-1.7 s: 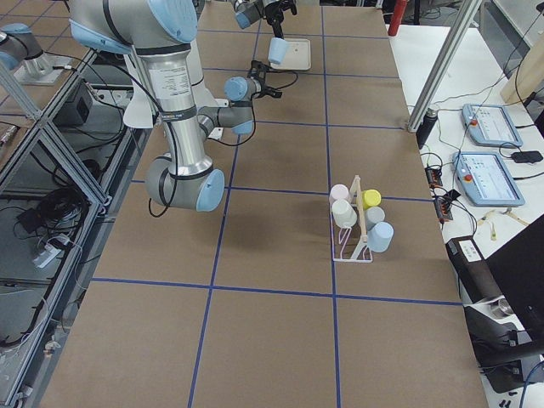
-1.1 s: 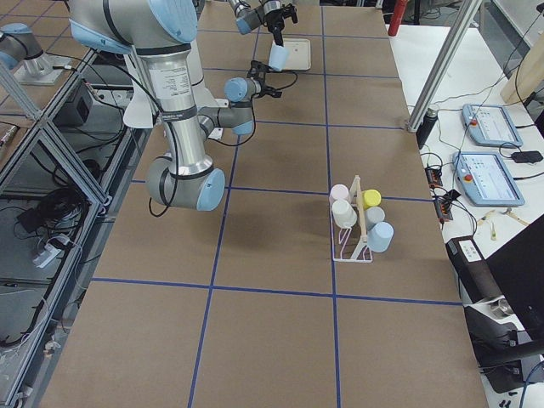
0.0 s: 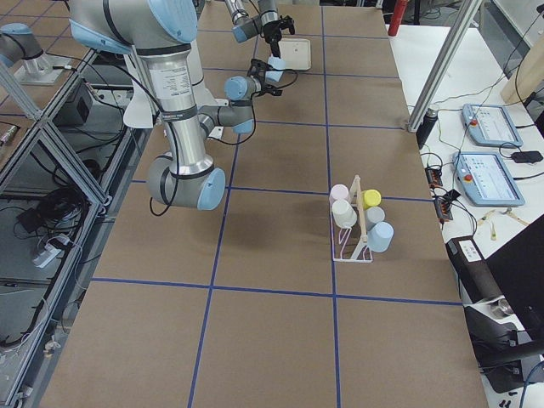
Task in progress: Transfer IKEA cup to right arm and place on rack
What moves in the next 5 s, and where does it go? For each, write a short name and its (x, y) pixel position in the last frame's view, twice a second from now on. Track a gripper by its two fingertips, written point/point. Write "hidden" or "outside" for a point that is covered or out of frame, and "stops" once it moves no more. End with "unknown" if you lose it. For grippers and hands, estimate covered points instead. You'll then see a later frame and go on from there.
light blue cup: (275, 69) (273, 71) (273, 73) (273, 74) (273, 76) (274, 76) (276, 76) (284, 83) (301, 103) (311, 123) (313, 143)
robot's left gripper: (279, 69)/(279, 69) (277, 72)/(277, 72) (276, 75)/(276, 74) (275, 76)/(275, 76) (275, 77)/(275, 77) (275, 77)/(275, 76) (279, 75)/(277, 70) (292, 64)/(286, 62) (302, 47)/(295, 51) (307, 30)/(298, 35) (307, 29)/(298, 34)
robot's right gripper: (263, 82)/(280, 90) (263, 81)/(280, 88) (263, 81)/(280, 88) (265, 81)/(279, 87) (264, 80)/(279, 86) (265, 80)/(278, 86) (266, 80)/(279, 85) (278, 90)/(290, 95) (294, 110)/(307, 112) (306, 127)/(321, 125) (304, 149)/(321, 143)

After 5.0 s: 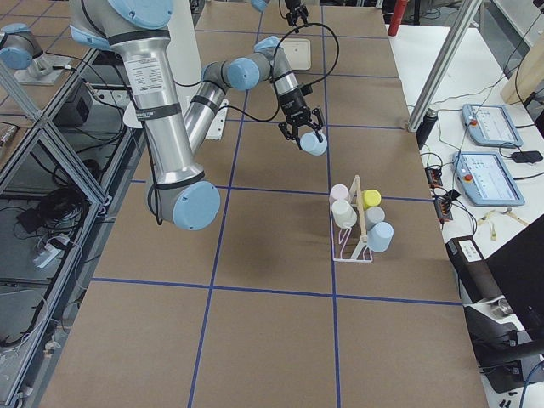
light blue cup: (313, 143) (317, 155) (321, 167) (326, 181) (331, 197) (336, 213) (339, 218) (341, 220) (343, 222) (347, 224) (349, 227)
robot's right gripper: (304, 148)/(321, 142) (304, 173)/(324, 165) (310, 175)/(331, 165) (316, 185)/(337, 175) (326, 206)/(345, 196) (329, 222)/(347, 212) (331, 224)/(349, 214) (332, 224)/(351, 214) (337, 229)/(355, 219) (342, 230)/(359, 219) (343, 232)/(360, 222)

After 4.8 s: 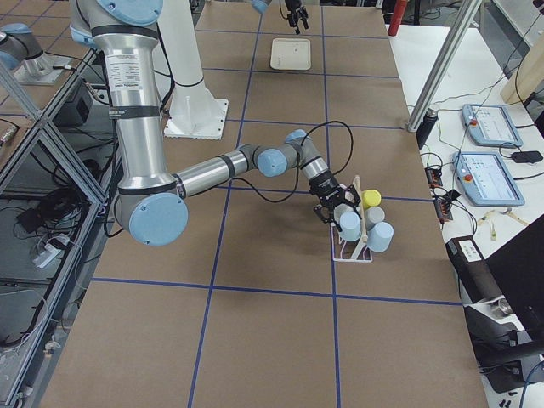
robot's left gripper: (307, 30)/(299, 35) (307, 30)/(299, 35) (307, 30)/(299, 35) (307, 30)/(299, 35) (307, 30)/(299, 35) (307, 30)/(299, 35) (305, 30)/(298, 36) (301, 24)/(296, 29) (304, 4)/(298, 11) outside outside
robot's right gripper: (343, 232)/(360, 222) (342, 231)/(362, 218) (341, 225)/(365, 210) (344, 221)/(372, 208) (332, 238)/(360, 242) (309, 256)/(322, 279) (286, 260)/(290, 289) (284, 258)/(281, 287) (282, 260)/(278, 289) stops

